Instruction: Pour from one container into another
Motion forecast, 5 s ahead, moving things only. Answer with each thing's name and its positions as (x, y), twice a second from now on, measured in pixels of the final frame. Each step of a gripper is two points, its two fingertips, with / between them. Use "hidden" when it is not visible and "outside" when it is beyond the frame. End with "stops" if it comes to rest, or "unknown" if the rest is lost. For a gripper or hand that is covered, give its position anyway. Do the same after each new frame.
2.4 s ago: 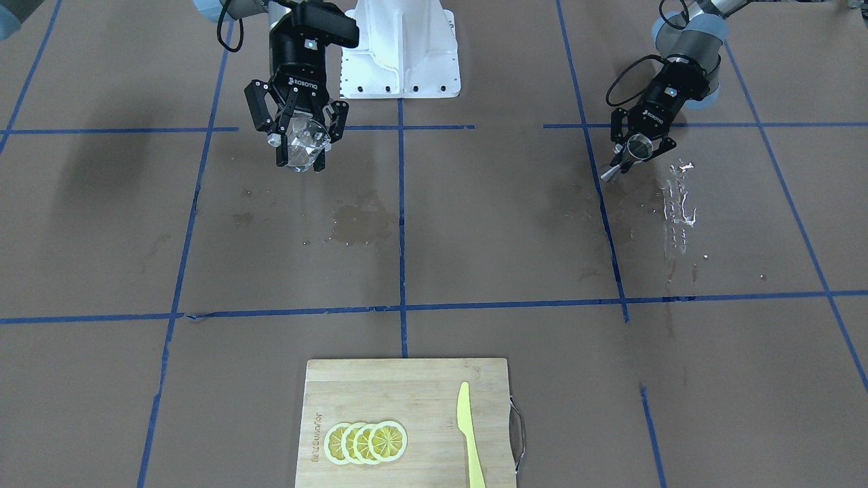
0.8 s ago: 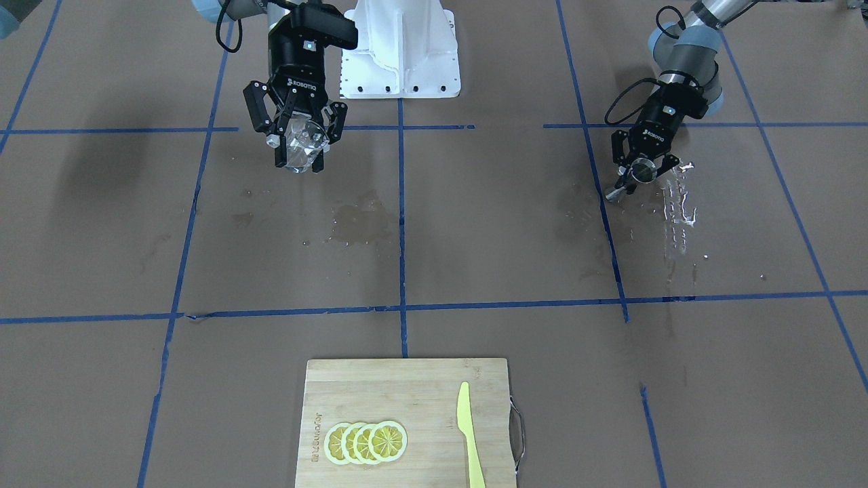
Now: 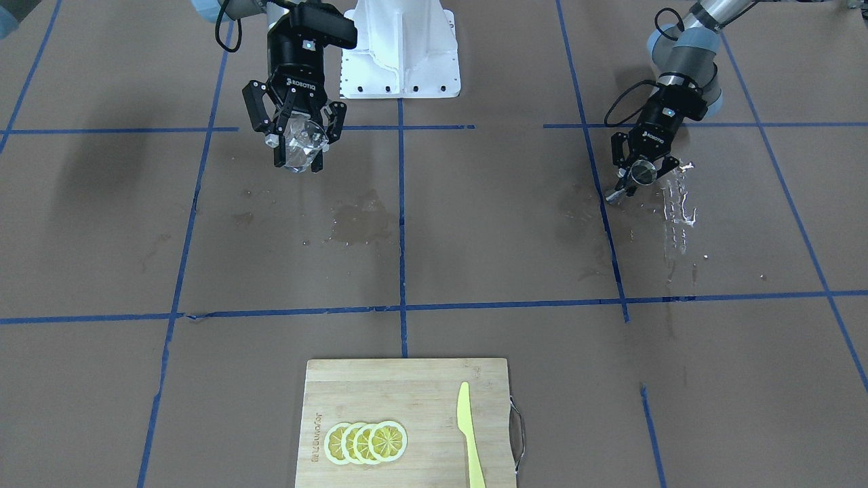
robot's left gripper: (628, 196)/(619, 192) (628, 196)/(619, 192) (628, 197)/(619, 192) (627, 197)/(617, 192) (626, 197)/(617, 192) (627, 197)/(618, 193) (627, 198)/(618, 194) (626, 197)/(617, 193) (626, 197)/(616, 192) (630, 198)/(612, 189) (640, 197)/(605, 179)

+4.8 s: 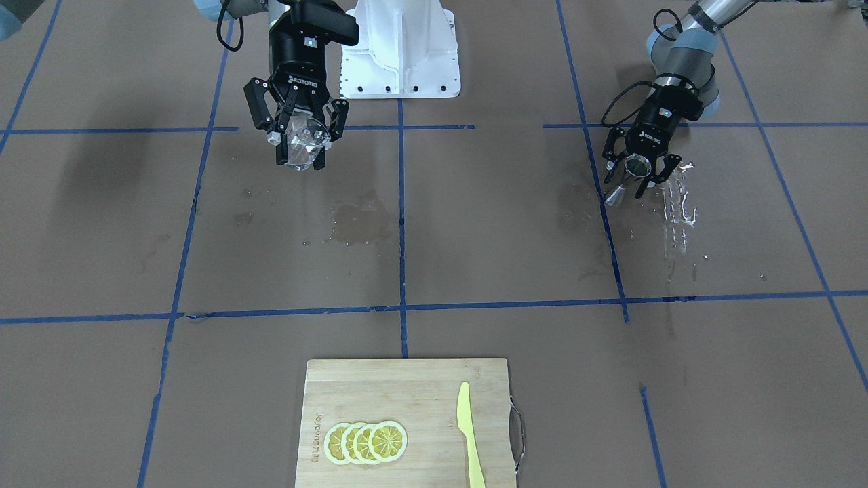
robot's left gripper: (635, 198)/(608, 185) (645, 195)/(605, 175) (654, 191)/(612, 171) (665, 182)/(622, 160) (690, 187)/(643, 162) (766, 227)/(708, 204) (867, 266)/(793, 248) outside outside outside outside

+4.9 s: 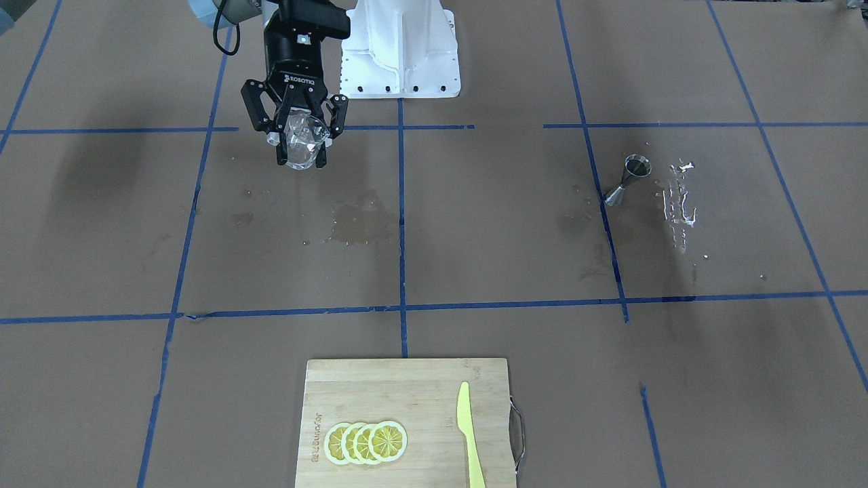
clear glass cup: (302, 140) (267, 152) (232, 165) (202, 178) (177, 192) (171, 198) stops
robot's right gripper: (321, 169)/(286, 166) (297, 171)/(261, 171) (247, 186)/(211, 187) (217, 204)/(183, 207) (194, 214)/(162, 218) (185, 226)/(156, 229) (185, 227)/(158, 230) (187, 225)/(160, 227) (187, 224)/(161, 227) (189, 223)/(163, 226) (201, 216)/(154, 221)

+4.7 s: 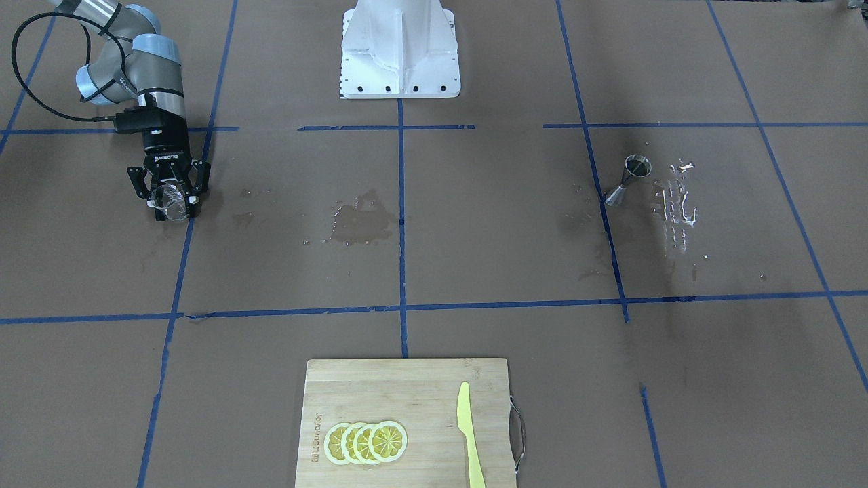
robot's right gripper: (190, 223)/(163, 225) (202, 215)/(154, 220) (199, 214)/(151, 219) (190, 207)/(139, 212) (195, 199)/(142, 206) (163, 231)/(106, 238) (66, 272)/outside outside outside outside outside

